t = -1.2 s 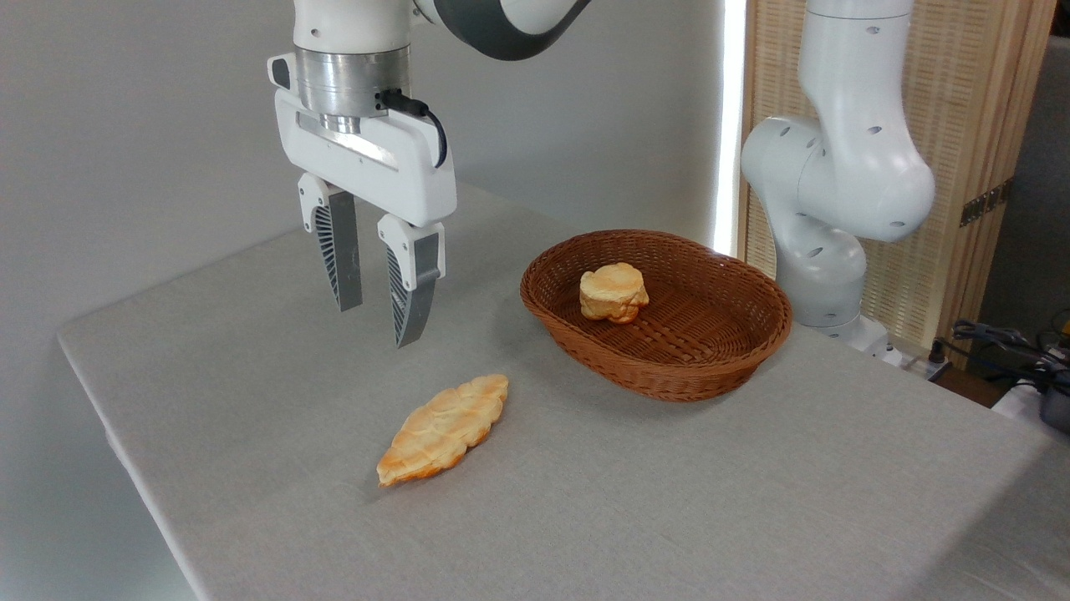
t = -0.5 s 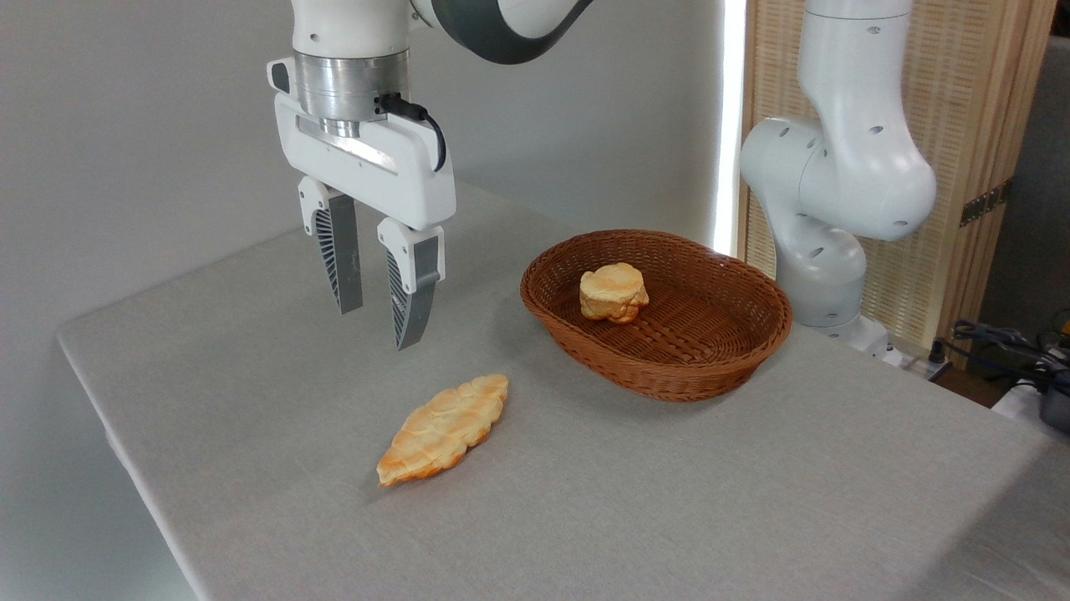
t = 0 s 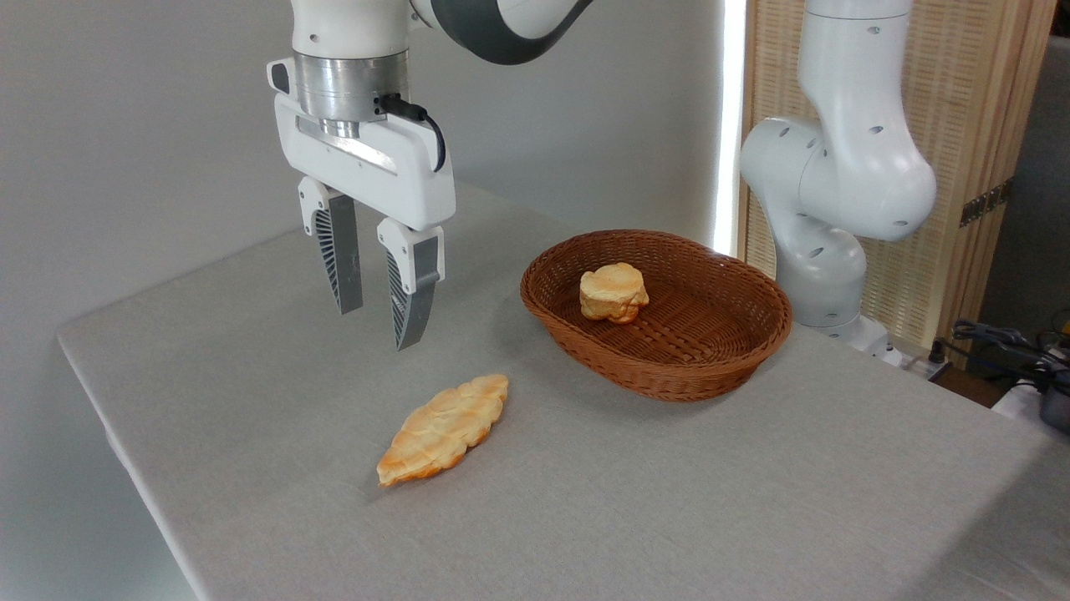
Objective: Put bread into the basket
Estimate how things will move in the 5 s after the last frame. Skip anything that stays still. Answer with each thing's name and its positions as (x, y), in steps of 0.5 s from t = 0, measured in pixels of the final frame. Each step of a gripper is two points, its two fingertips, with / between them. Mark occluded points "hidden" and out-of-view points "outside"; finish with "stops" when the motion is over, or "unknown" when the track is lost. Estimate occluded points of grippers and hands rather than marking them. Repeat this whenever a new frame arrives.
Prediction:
two-finger robot gripper: (351, 311)/(408, 346) (352, 311)/(408, 347) (352, 312)/(408, 348) (360, 322)/(417, 358) (373, 339)/(431, 372) (410, 391)/(466, 424) (406, 404)/(463, 439) (402, 414)/(459, 451) (406, 424)/(461, 456) (411, 432)/(457, 455) (404, 424)/(442, 443)

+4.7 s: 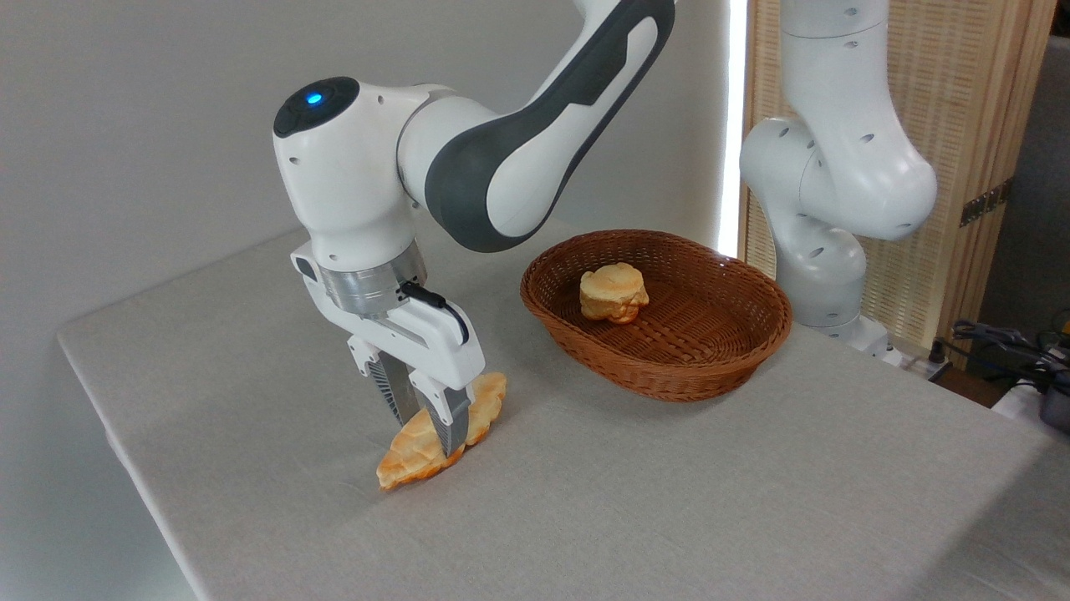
long golden bread: (440, 431) (423, 421) (436, 321) (487, 282) (564, 285) (630, 287) (636, 293) (639, 315) (640, 324) stops
two-finger robot gripper: (413, 434)/(453, 452) (398, 417)/(435, 437) (410, 314)/(447, 334) (460, 275)/(497, 295) (536, 280)/(573, 300) (600, 284)/(637, 304) (605, 287)/(645, 311) (601, 288)/(651, 319) (567, 277)/(621, 311) (495, 265)/(547, 303) (387, 278)/(440, 318)

